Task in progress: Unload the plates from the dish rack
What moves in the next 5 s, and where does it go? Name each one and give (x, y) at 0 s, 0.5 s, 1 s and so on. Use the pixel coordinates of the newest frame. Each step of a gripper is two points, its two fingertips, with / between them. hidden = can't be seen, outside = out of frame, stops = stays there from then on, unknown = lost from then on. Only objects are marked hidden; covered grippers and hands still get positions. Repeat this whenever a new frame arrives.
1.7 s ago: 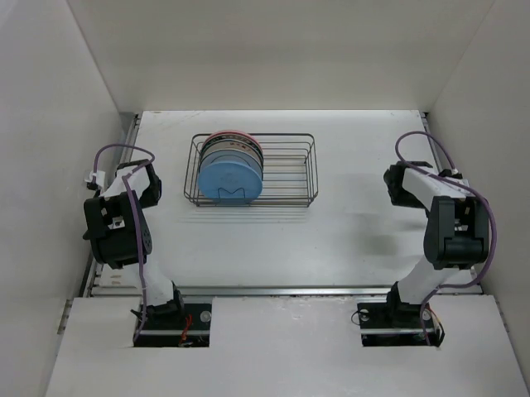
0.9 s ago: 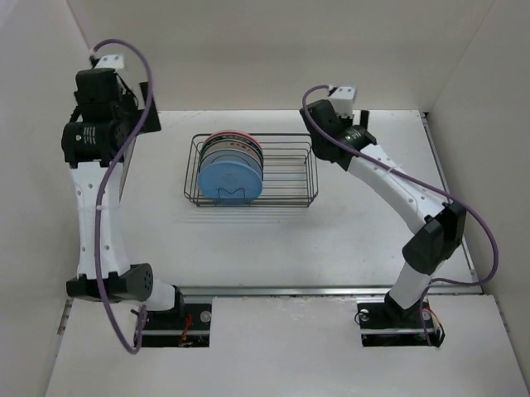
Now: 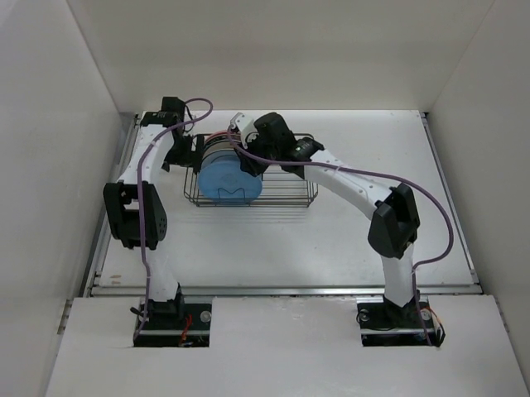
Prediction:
blue plate: (230, 181) (233, 163) (255, 105) (310, 149) (344, 180) stops
white plate with thin dark rim: (230, 173) (230, 173) (229, 173) (229, 173) (231, 171) (234, 163) (234, 146) (238, 167) (247, 232) (245, 238) (240, 237)
robot's left gripper: (171, 170)/(196, 172) (186, 178)/(188, 178) (187, 182)/(189, 182) (167, 160)/(191, 161) (205, 152)/(222, 163) (209, 158)/(212, 160) (201, 136)/(204, 138) (218, 160)/(220, 161) (223, 220)/(225, 221) (218, 224)/(221, 225) (208, 221)/(215, 225)
robot's right gripper: (241, 169)/(245, 164) (249, 159)/(249, 159) (299, 97)/(299, 97) (371, 183)/(371, 183) (363, 202)/(364, 204) (363, 200)/(370, 206) (344, 168)/(365, 176) (327, 154)/(347, 160) (302, 151)/(315, 154) (311, 159)/(311, 159) (310, 165)/(313, 165)

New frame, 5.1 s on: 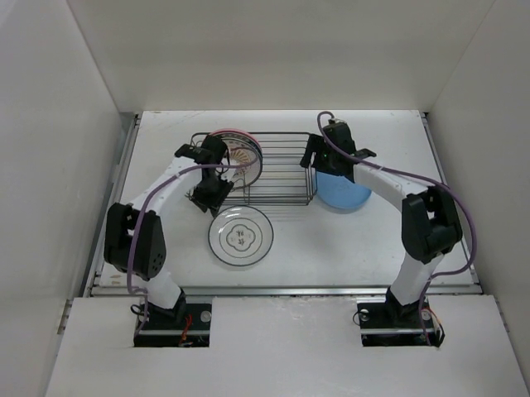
orange sunburst plate: (231, 163) (231, 163) (231, 157) (233, 140) (238, 173) (245, 231) (241, 246) stops
white plate with green lettered rim: (231, 156) (231, 156) (231, 155) (229, 155) (227, 155) (227, 155) (227, 155) (227, 155) (228, 153) (230, 148) (231, 141)
robot's left gripper: (207, 211)/(215, 215) (174, 172)/(194, 178) (184, 184)/(188, 185) (186, 187)/(189, 187) (184, 188)/(188, 187) (179, 185)/(187, 184) (170, 162)/(184, 163) (201, 136)/(211, 141) (204, 143)/(206, 144) (200, 144)/(202, 145) (200, 138)/(202, 139)
robot's right gripper: (302, 163)/(321, 168) (265, 146)/(279, 140) (258, 167)/(259, 166) (264, 144)/(264, 144) (267, 178)/(267, 178) (277, 232)/(278, 232) (270, 234)/(281, 223) (269, 204)/(282, 192) (269, 203)/(283, 192) (266, 201)/(280, 190) (269, 150)/(289, 141)

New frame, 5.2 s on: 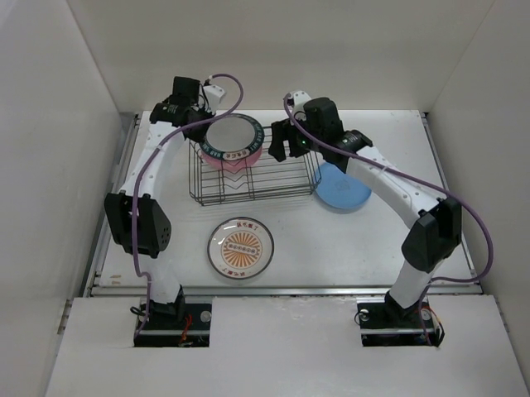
white plate with green lettered rim: (232, 137) (231, 142) (232, 152) (233, 155) (232, 161) (231, 163) (230, 163) (231, 153) (239, 163) (247, 223) (241, 246)
robot's left gripper: (200, 135)/(202, 136) (202, 129)/(204, 130) (205, 139)/(207, 139) (203, 136)/(205, 137) (204, 144)/(206, 144) (203, 147)/(205, 147) (201, 147)/(203, 147) (177, 138)/(208, 141) (161, 154)/(191, 153) (183, 176)/(197, 176) (193, 177)/(196, 177)
robot's right gripper: (270, 151)/(290, 142) (272, 154)/(293, 146) (274, 157)/(294, 150) (275, 159)/(295, 153) (266, 158)/(282, 155) (255, 164)/(263, 165) (256, 164)/(256, 164) (259, 161)/(259, 161) (271, 152)/(271, 152) (272, 219)/(274, 217) (261, 211)/(273, 198)

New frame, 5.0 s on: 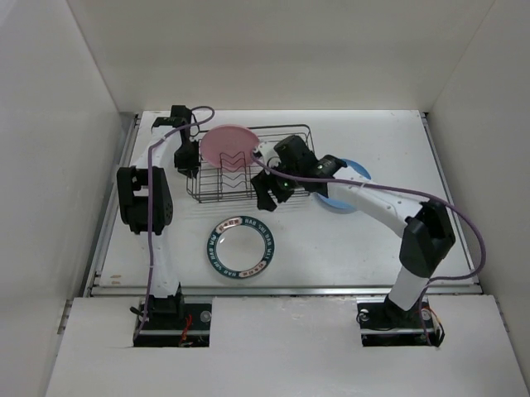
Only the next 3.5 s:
pink plate: (230, 147) (231, 143) (233, 127) (282, 136) (345, 168) (340, 179) stops
robot's left gripper: (193, 177)/(196, 177) (192, 174)/(195, 174) (193, 175)/(196, 175) (193, 175)/(196, 174) (193, 174)/(196, 174) (187, 168)/(194, 169) (162, 154)/(190, 154) (87, 153)/(121, 141)
robot's right gripper: (259, 206)/(272, 192) (245, 150)/(266, 140) (265, 128)/(265, 128) (323, 120)/(323, 120) (363, 196)/(363, 196) (353, 186)/(376, 199) (435, 137)/(457, 163) (460, 146)/(478, 176)

